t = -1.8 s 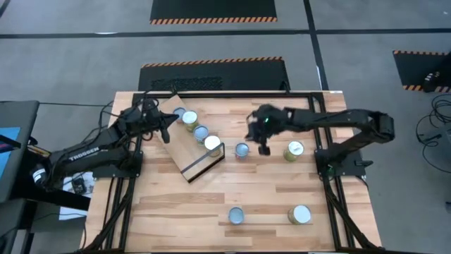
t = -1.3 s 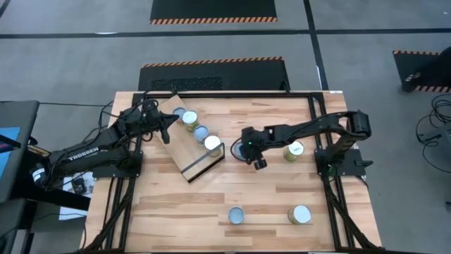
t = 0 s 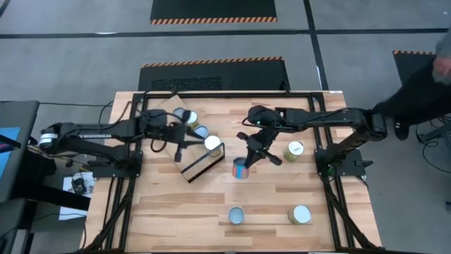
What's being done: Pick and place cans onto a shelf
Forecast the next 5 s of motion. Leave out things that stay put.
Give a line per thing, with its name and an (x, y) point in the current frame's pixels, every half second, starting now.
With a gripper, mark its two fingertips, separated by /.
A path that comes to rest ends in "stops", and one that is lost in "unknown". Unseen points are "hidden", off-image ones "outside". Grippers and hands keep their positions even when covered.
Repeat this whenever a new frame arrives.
small can with blue and pink label: (240, 169) (238, 173) (238, 172) (236, 171) (234, 170) (235, 168) (236, 159) (220, 139) (199, 118) (175, 111) (165, 123)
robot's left gripper: (205, 139)/(205, 142) (223, 156)/(220, 162) (232, 157)/(228, 163) (232, 160)/(228, 166) (230, 163)/(227, 167) (228, 164)/(228, 164) (230, 159)/(230, 159) (229, 149)/(229, 149) (217, 119)/(217, 119) (169, 113)/(169, 113) (169, 125)/(169, 125)
robot's right gripper: (245, 168)/(245, 168) (245, 172)/(245, 171) (246, 171)/(245, 171) (242, 169)/(242, 169) (238, 169)/(238, 169) (238, 169)/(237, 168) (238, 167)/(232, 162) (246, 145)/(244, 142) (257, 130)/(257, 130) (251, 131)/(251, 131) (249, 131)/(249, 130)

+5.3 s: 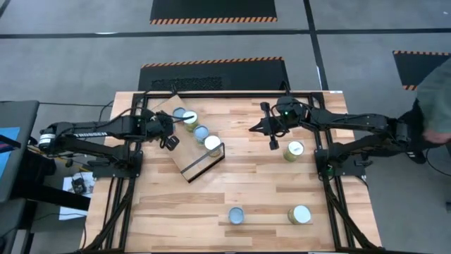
robot's left gripper: (170, 128)/(170, 128) (170, 125)/(170, 125) (171, 124)/(171, 124) (173, 123)/(173, 123) (174, 122)/(175, 123) (172, 119)/(174, 121) (170, 113)/(170, 113) (187, 125)/(187, 125) (189, 134)/(189, 134) stops
robot's right gripper: (249, 130)/(249, 130) (249, 130)/(249, 130) (249, 130)/(249, 130) (249, 130)/(249, 130) (249, 130)/(249, 130) (249, 130)/(249, 130) (246, 126)/(245, 126) (248, 131)/(248, 131) (268, 144)/(269, 141) (280, 155)/(283, 146) (288, 178)/(290, 170)

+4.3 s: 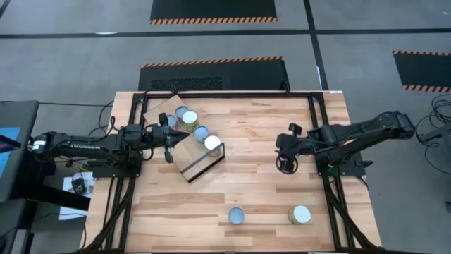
green can with shiny lid: (300, 215) (300, 215) (300, 215) (300, 215) (300, 215) (300, 215) (287, 207) (255, 190) (230, 188) (225, 188) (223, 187)
robot's right gripper: (275, 152)/(276, 146) (281, 164)/(284, 154) (297, 193)/(297, 192) (302, 203)/(305, 196) (303, 209)/(305, 202) (301, 208)/(303, 203) (292, 200)/(292, 199) (265, 184)/(265, 184) (236, 175)/(236, 175) (228, 181)/(228, 181) (226, 182)/(226, 178)

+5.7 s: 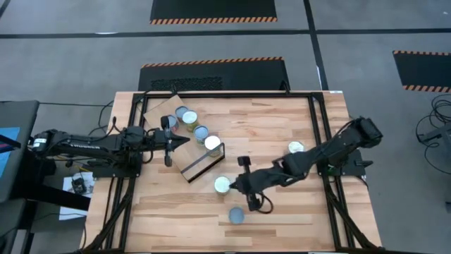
green can with shiny lid: (222, 186) (222, 186) (222, 186) (222, 186) (221, 186) (221, 186) (222, 186) (220, 183) (217, 180) (214, 176) (173, 128)
robot's left gripper: (190, 139)/(190, 139) (192, 145)/(192, 145) (204, 161)/(204, 161) (215, 184)/(215, 185) (220, 187)/(219, 192) (219, 187)/(218, 191) (220, 187)/(218, 191) (220, 186)/(220, 187) (221, 189)/(221, 189) (206, 183)/(206, 183) (170, 134)/(170, 134)
robot's right gripper: (229, 187)/(229, 186) (231, 185)/(231, 184) (241, 177)/(241, 176) (244, 176)/(244, 175) stops

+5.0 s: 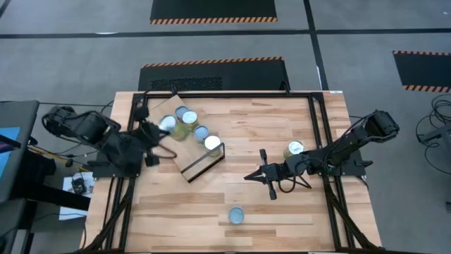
small can with blue-grey lid: (236, 216) (236, 216) (236, 216) (236, 216) (236, 216) (236, 216) (236, 216) (236, 216) (236, 216) (235, 210) (231, 203)
robot's left gripper: (170, 134)/(170, 134) (170, 135)/(170, 135) (176, 132)/(176, 132) (179, 132)/(179, 132) (180, 132)/(180, 132) (180, 129)/(181, 131) (178, 128)/(179, 128) (188, 150)/(188, 150) stops
robot's right gripper: (245, 179)/(244, 179) (245, 179)/(244, 178) (244, 179)/(244, 178) (244, 179)/(244, 178) (244, 179)/(244, 178) (244, 179)/(244, 178) (245, 179)/(244, 179) (242, 203)/(241, 202) (241, 227)/(238, 220) (238, 220)/(236, 214) (229, 213)/(229, 213)

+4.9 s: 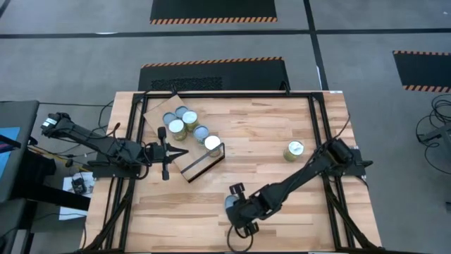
small can with blue-grey lid: (233, 203) (225, 200) (218, 197) (214, 198) (214, 202) (214, 202) (214, 202) (214, 202) (214, 202) (214, 200) (202, 176)
robot's left gripper: (189, 152)/(189, 152) (189, 152)/(189, 152) (189, 154)/(189, 154) (189, 154)/(189, 154) (189, 154)/(189, 154) (190, 159)/(190, 159) (200, 188)/(200, 188) (208, 204)/(205, 208) (211, 201)/(207, 206) (210, 202)/(208, 204) (211, 204)/(210, 204)
robot's right gripper: (233, 213)/(233, 212) (215, 209)/(215, 208) (215, 204)/(215, 203) (217, 206)/(215, 204) (220, 212)/(216, 206) (229, 208)/(228, 208) (237, 199)/(237, 199) (238, 202)/(237, 202) stops

